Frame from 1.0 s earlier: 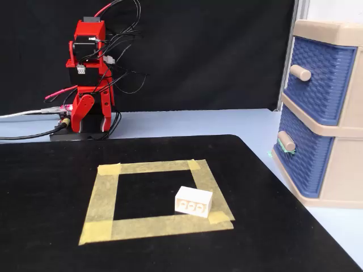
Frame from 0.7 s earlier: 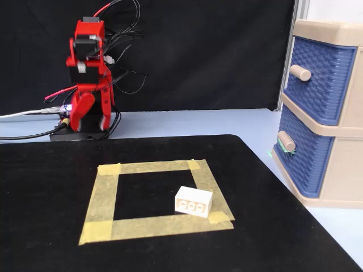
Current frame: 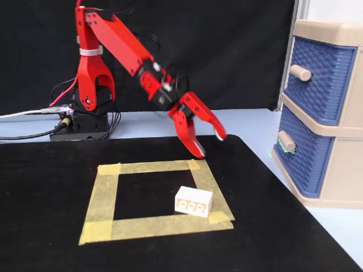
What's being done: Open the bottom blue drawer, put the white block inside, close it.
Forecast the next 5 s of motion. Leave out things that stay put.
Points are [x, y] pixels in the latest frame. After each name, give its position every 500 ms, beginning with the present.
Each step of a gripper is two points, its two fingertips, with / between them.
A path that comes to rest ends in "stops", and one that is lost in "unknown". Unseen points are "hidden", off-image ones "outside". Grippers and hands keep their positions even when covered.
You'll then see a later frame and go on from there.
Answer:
white block: [193, 202] [193, 202] [193, 202] [193, 202] [193, 202] [193, 202] [193, 202] [193, 202] [193, 202] [189, 203] [211, 126]
blue drawer with green-marked handle: [337, 153] [337, 153] [337, 153] [322, 151] [285, 147] [277, 146] stops
red robot gripper: [203, 157]/[222, 139] [252, 160]/[262, 135] [284, 159]/[288, 134] [269, 156]/[273, 136] [217, 159]/[226, 136] [158, 107]/[187, 94] [179, 152]/[206, 143] [192, 184]/[211, 173] [192, 212]/[208, 196] [182, 214]/[204, 199] [198, 139]/[228, 123]

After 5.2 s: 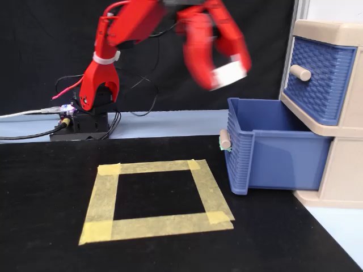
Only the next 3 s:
white block: [227, 75] [258, 97] hidden hidden hidden hidden hidden
blue drawer with green-marked handle: [277, 146] [277, 146] [277, 146] [277, 146] [317, 151] [337, 153] [337, 153]
red robot gripper: [211, 88]/[244, 71] [247, 109]/[272, 95] [233, 87]/[262, 70] [198, 123]/[230, 120] [237, 144]/[268, 135] [185, 112]/[218, 106] [93, 112]/[125, 111]

